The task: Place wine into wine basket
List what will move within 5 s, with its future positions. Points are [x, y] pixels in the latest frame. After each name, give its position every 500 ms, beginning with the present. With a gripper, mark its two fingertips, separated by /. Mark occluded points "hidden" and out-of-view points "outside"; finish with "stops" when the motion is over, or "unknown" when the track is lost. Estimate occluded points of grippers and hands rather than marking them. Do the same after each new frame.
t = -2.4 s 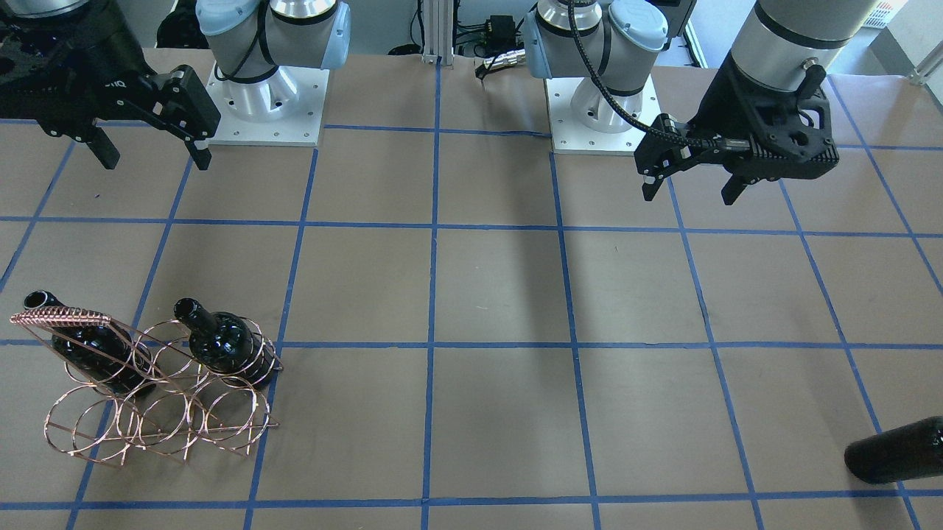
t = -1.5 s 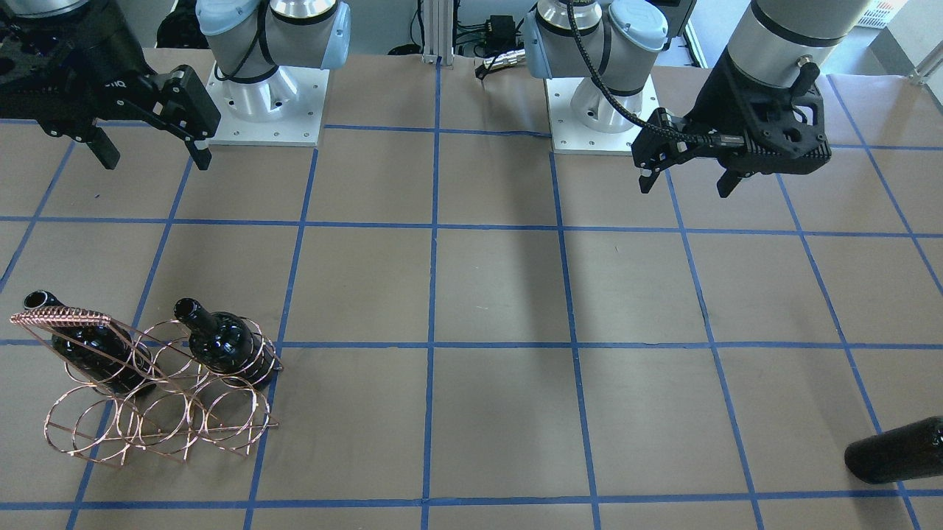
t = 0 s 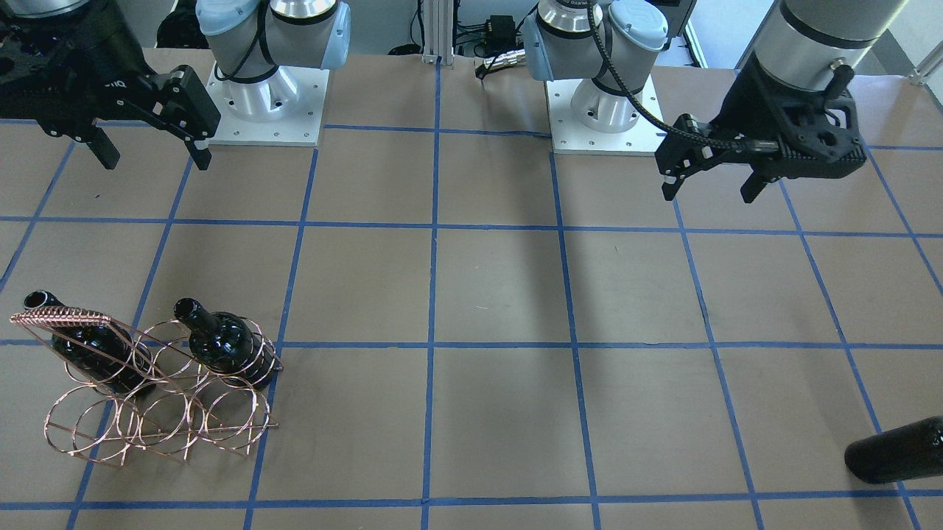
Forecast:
robot's left gripper: [778, 209]/[706, 208] [901, 240]/[822, 239] outside/[932, 276] outside outside outside outside outside outside outside outside

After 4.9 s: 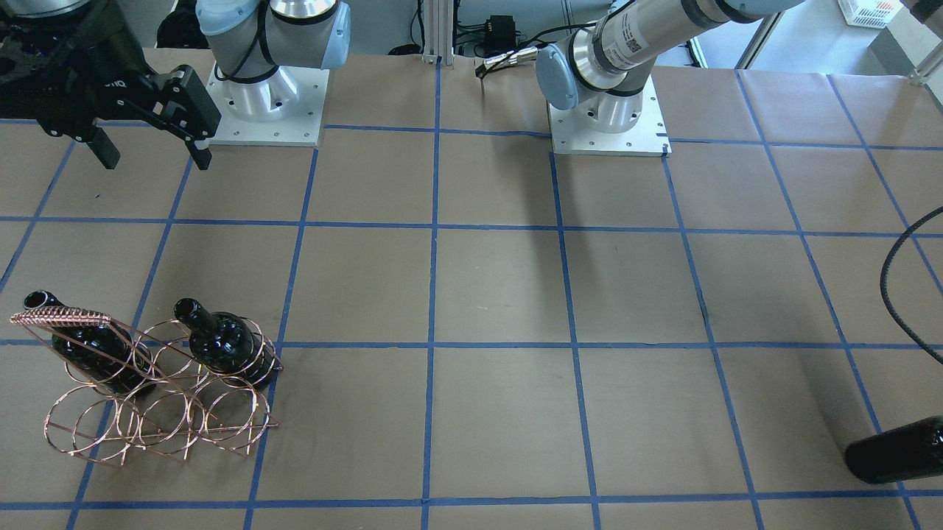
dark wine bottle: [909, 448] [914, 436] [883, 420] [785, 394] [683, 359] [600, 328] [569, 321] [538, 314] [519, 309] [511, 307] [511, 310]
robot's left gripper: outside outside outside [884, 386]/[857, 385] [745, 336]/[718, 336] [628, 304]/[603, 305] [567, 294]/[543, 294] [553, 293]/[530, 292] [548, 294]/[525, 294] [537, 291]/[514, 290] [538, 294]/[515, 293]

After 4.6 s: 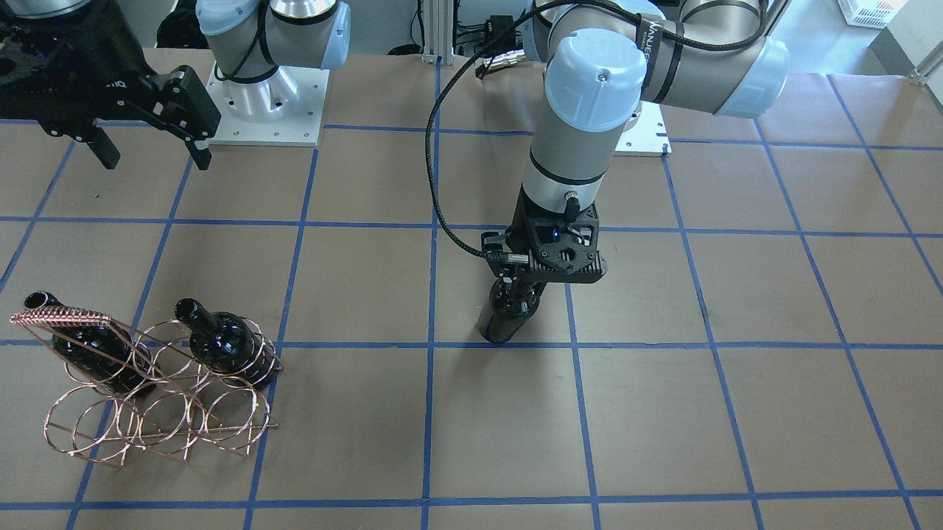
robot's left gripper: [537, 291]/[514, 290] [538, 295]/[515, 294] [538, 298]/[516, 298] [539, 298]/[514, 298] [562, 284]/[500, 283] [588, 257]/[518, 257] [655, 240]/[581, 236] [705, 243]/[635, 239] [744, 224]/[672, 219] [751, 219]/[680, 214] [738, 221]/[667, 214]
robot's right gripper: [205, 169]/[119, 167] [205, 169]/[119, 167] [205, 169]/[119, 167] [205, 169]/[119, 167] [205, 169]/[119, 167] [203, 173]/[117, 170] [240, 217]/[155, 218] [374, 252]/[295, 254] [506, 256]/[434, 260] [542, 272]/[476, 275] [540, 285]/[477, 286]

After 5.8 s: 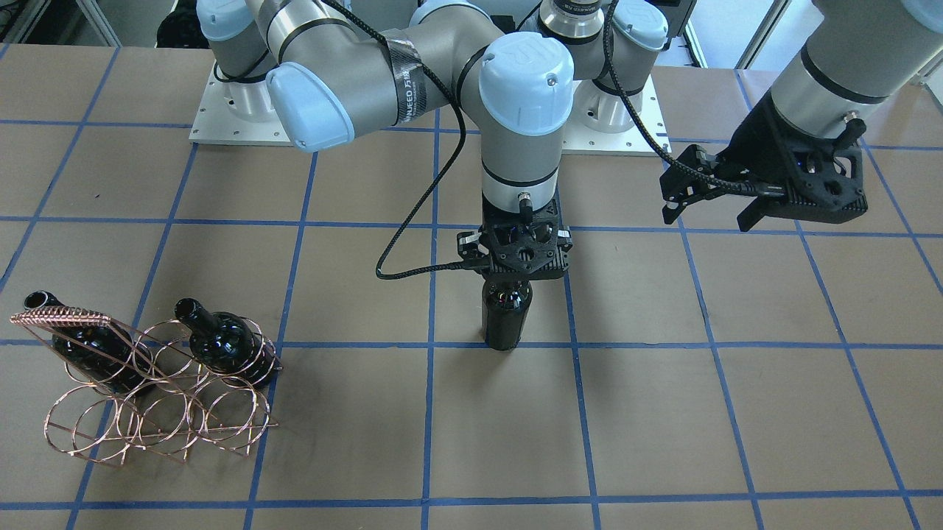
dark wine bottle: [505, 308] [403, 285] [300, 263] [215, 261] [148, 280] [129, 309] [127, 321] [129, 325] [148, 340] [154, 345] [155, 347]
robot's left gripper: [737, 225]/[668, 218] [738, 221]/[670, 215] [738, 225]/[669, 218] [740, 225]/[671, 217] [740, 226]/[671, 219] [739, 227]/[671, 219] [743, 227]/[675, 220] [746, 234]/[679, 227] [754, 239]/[685, 234] [756, 238]/[687, 233] [742, 233]/[673, 227]
robot's right gripper: [520, 284]/[498, 286] [477, 264]/[452, 266] [330, 234]/[303, 234] [180, 213]/[151, 215] [117, 236]/[85, 238] [101, 279]/[67, 282] [86, 290]/[53, 294] [94, 297]/[62, 300] [110, 312]/[80, 315] [129, 332]/[100, 336] [134, 324]/[87, 330]

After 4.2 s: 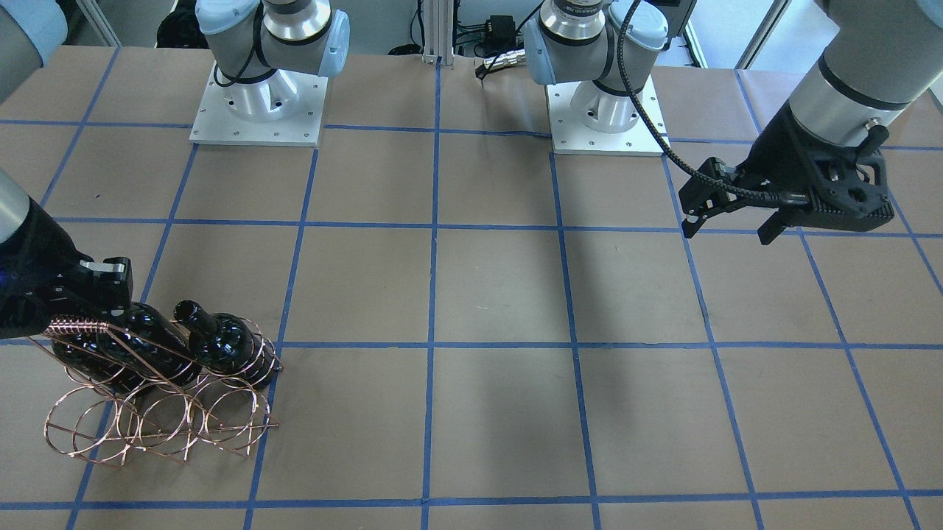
robot's left gripper: [757, 238]/[687, 233] [753, 239]/[685, 234] [736, 226]/[666, 220] [701, 208]/[629, 207] [691, 182]/[617, 179] [687, 172]/[615, 169] [687, 170]/[614, 167] [682, 173]/[611, 170] [680, 175]/[609, 173] [666, 191]/[598, 188] [664, 195]/[597, 192]
robot's right gripper: [117, 322]/[88, 326] [130, 333]/[102, 337] [137, 310]/[70, 318] [142, 204]/[50, 210] [234, 165]/[149, 169] [282, 164]/[200, 169] [272, 169]/[186, 171] [269, 165]/[182, 165] [273, 163]/[187, 165] stops

